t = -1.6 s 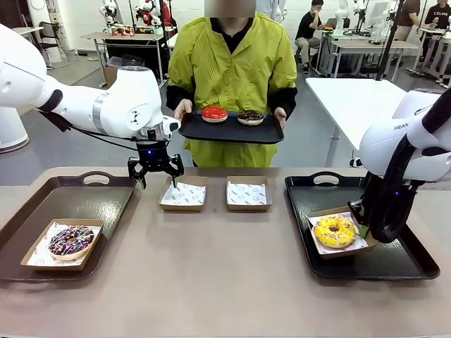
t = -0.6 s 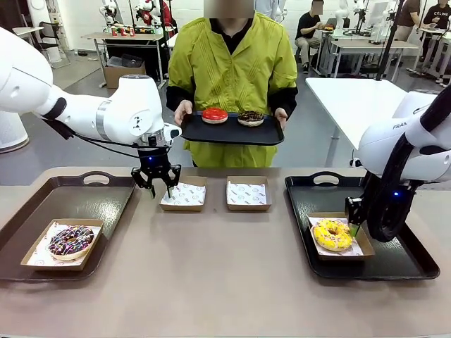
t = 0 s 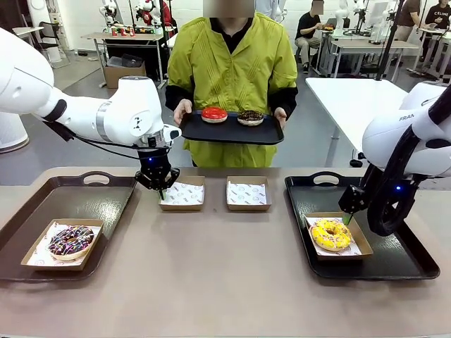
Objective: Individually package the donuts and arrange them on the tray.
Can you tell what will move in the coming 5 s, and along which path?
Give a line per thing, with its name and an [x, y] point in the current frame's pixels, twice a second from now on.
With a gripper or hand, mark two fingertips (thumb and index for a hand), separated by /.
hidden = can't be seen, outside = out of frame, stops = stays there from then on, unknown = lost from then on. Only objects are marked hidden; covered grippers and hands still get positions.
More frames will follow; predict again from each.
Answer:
paper-lined cardboard box: [183, 193] [182, 172] [182, 151] [182, 134] [182, 135] [183, 135] [183, 136] [183, 137] [183, 137] [160, 141] [137, 144]
red glazed donut: [214, 114] [213, 113] [212, 112] [211, 111] [212, 114] [201, 102] [195, 111] [192, 125] [188, 139] [165, 143] [142, 147]
chocolate donut with golden sprinkles: [250, 118] [249, 116] [248, 115] [247, 114] [250, 116] [250, 117] [247, 119] [244, 120] [241, 122] [239, 121] [236, 121]
small black handleless tray: [231, 127] [230, 126] [230, 125] [229, 125] [232, 127] [233, 129] [230, 129] [228, 130] [225, 131] [222, 131] [219, 130]
hand on the left: [190, 112]/[180, 125] [191, 108]/[188, 115] [193, 104]/[197, 105] [199, 105]/[210, 100] [212, 115]/[225, 115] [197, 107]/[213, 107] [188, 107]/[198, 110] [183, 111]/[184, 118] [177, 115]/[170, 125] [174, 117]/[168, 127] [172, 119]/[165, 129]
hand on the right: [278, 117]/[282, 130] [277, 118]/[280, 129] [276, 119]/[279, 129] [276, 120]/[278, 128] [278, 121]/[281, 129] [278, 122]/[282, 129] [275, 123]/[279, 130] [272, 125]/[276, 131] [269, 126]/[272, 132] [267, 125]/[270, 131] [265, 125]/[268, 131]
robot's left gripper: [163, 198]/[163, 198] [162, 196]/[162, 196] [158, 157]/[158, 157] [158, 133]/[157, 133] [158, 134]/[158, 134] [158, 134]/[158, 134] [158, 134]/[158, 134] [158, 134]/[158, 134] [158, 134]/[158, 134] [158, 134]/[158, 134] [147, 134]/[147, 134]
robot's right gripper: [382, 228]/[348, 224] [384, 227]/[349, 222] [394, 197]/[373, 173] [444, 182]/[449, 147] [430, 195]/[432, 161] [439, 195]/[441, 160] [438, 195]/[440, 161] [438, 195]/[441, 161] [438, 195]/[440, 161] [438, 195]/[440, 161] [428, 187]/[425, 154]

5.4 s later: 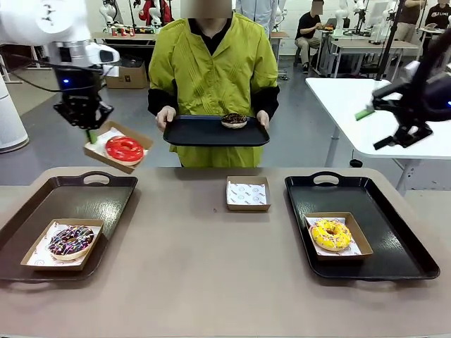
paper-lined cardboard box: [118, 147] [96, 160] [94, 163] [88, 164] [82, 164] [71, 179] [69, 182] [68, 183] [69, 185] [72, 189] [72, 189]
red glazed donut: [124, 150] [102, 162] [101, 166] [95, 167] [89, 168] [77, 182] [75, 186] [75, 187] [76, 189] [78, 192] [79, 191]
chocolate donut with golden sprinkles: [234, 120] [241, 119] [245, 118] [245, 119] [245, 119] [243, 118] [242, 118] stops
small black handleless tray: [216, 130] [222, 129] [226, 127] [226, 128] [225, 128] [223, 126] stops
hand on the left: [170, 120]/[163, 130] [178, 119]/[171, 129] [185, 117]/[175, 127] [185, 117]/[175, 127] [186, 117]/[175, 127] [184, 116]/[173, 126] stops
hand on the right: [263, 124]/[266, 131] [270, 123]/[273, 130] [273, 123]/[276, 130] [273, 123]/[276, 130] [273, 123]/[276, 130] outside outside outside outside outside outside
robot's left gripper: [96, 141]/[95, 141] [70, 155]/[70, 155] [68, 161]/[68, 161] [68, 160]/[68, 160] [57, 163]/[57, 163] [43, 176]/[43, 176] [44, 184]/[44, 184] [44, 183]/[43, 183] [46, 186]/[45, 186] [49, 189]/[49, 189] [49, 189]/[49, 189]
robot's right gripper: [377, 149]/[359, 121] [341, 148]/[316, 130] [331, 151]/[305, 135] [333, 150]/[307, 134] [320, 149]/[291, 138] [287, 157]/[258, 152] [281, 169]/[252, 167] [280, 170]/[251, 168] [280, 175]/[252, 173] [279, 186]/[251, 184] [279, 188]/[252, 186]

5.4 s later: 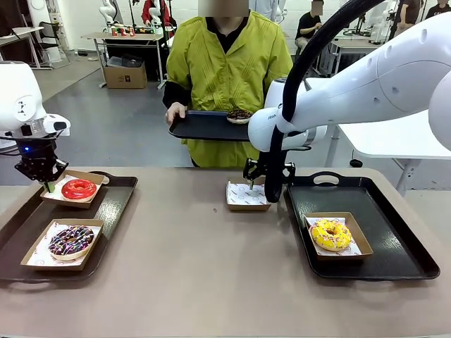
paper-lined cardboard box: [248, 194] [248, 193] [246, 193] [244, 189] [236, 173] [234, 153] stops
chocolate donut with golden sprinkles: [240, 116] [240, 116] [240, 116] [240, 116] [241, 115] [243, 115] [241, 113] [235, 104] [228, 123] [226, 141] [228, 146]
hand on the left: [183, 117]/[171, 125] [183, 117]/[171, 125] [183, 118]/[171, 125] [184, 118]/[171, 125] [183, 116]/[171, 125] [186, 110]/[182, 120] [231, 107]/[243, 103] [232, 108]/[245, 103] [220, 132]/[237, 128] [202, 143]/[216, 141] [185, 136]/[189, 136]
robot's left gripper: [56, 190]/[44, 190] [57, 191]/[43, 190] [63, 187]/[34, 187] [63, 184]/[32, 185] [48, 178]/[20, 188] outside outside stops
robot's right gripper: [274, 193]/[257, 191] [272, 194]/[258, 192] [266, 193]/[265, 193] [264, 190]/[264, 190] [257, 169]/[257, 169] [257, 146]/[257, 146] stops

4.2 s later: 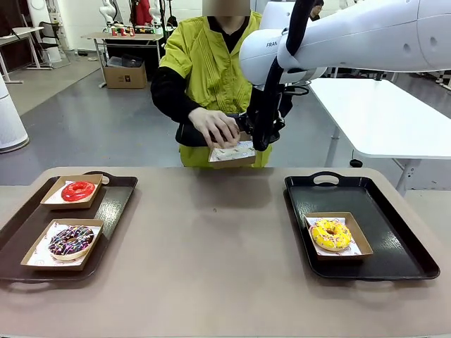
paper-lined cardboard box: [233, 150] [233, 151] [233, 151] [233, 152] [233, 152] [234, 152] [271, 161] [325, 175] [348, 184] stops
chocolate donut with golden sprinkles: [225, 138] [227, 143] [229, 148] [230, 151] [230, 151] [231, 151] [266, 160] [318, 175] [341, 185] [338, 187] [340, 184]
small black handleless tray: [227, 130] [220, 130] [213, 130] [207, 130] [205, 132] [211, 133] [234, 127] [265, 116] [294, 107] [323, 105] [350, 111]
hand on the left: [213, 148]/[232, 144] [195, 140]/[205, 139] [178, 133]/[178, 135] [163, 127]/[156, 131] [161, 128]/[155, 133] [165, 131]/[160, 136] [191, 127]/[187, 134] [230, 120]/[227, 128] [278, 115]/[276, 121] [332, 119]/[324, 124] [368, 126]/[362, 132]
hand on the right: outside outside outside outside outside outside outside [289, 103]/[296, 106] [300, 92]/[307, 94] [317, 86]/[313, 92] [331, 94]/[335, 98]
robot's right gripper: [256, 147]/[256, 147] [256, 147]/[256, 147] [256, 147]/[256, 147] [256, 147]/[256, 147] [256, 147]/[256, 147] [256, 147]/[256, 147] [281, 150]/[281, 149] [356, 169]/[355, 169] [371, 180]/[371, 180] stops

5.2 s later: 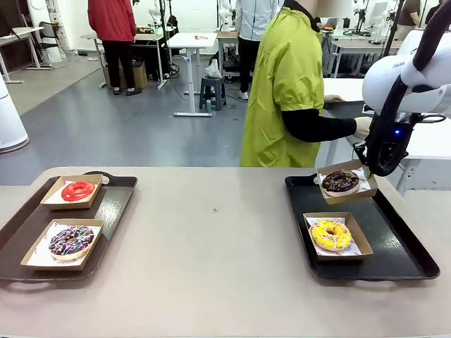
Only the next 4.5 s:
paper-lined cardboard box: [347, 182] [342, 189] [341, 193] stops
chocolate donut with golden sprinkles: [341, 182] [337, 192] [336, 195] stops
small black handleless tray: [357, 115] [373, 125] [379, 128] [383, 129] stops
hand on the left: [379, 129]/[374, 135] [389, 137]/[387, 143] [392, 137]/[391, 144] [393, 137]/[394, 144] [393, 137]/[394, 144] [394, 138]/[394, 145] [395, 138]/[396, 146] [396, 139]/[398, 147] stops
hand on the right: [337, 99]/[345, 101] [349, 111]/[358, 112] [349, 112]/[359, 112] [351, 115]/[362, 113] [355, 116]/[364, 112] stops
robot's right gripper: [369, 176]/[369, 176] [363, 185]/[363, 185] [370, 188]/[347, 186] [371, 185]/[349, 182] [385, 182]/[360, 178] [398, 189]/[371, 184] [421, 175]/[408, 158] outside stops

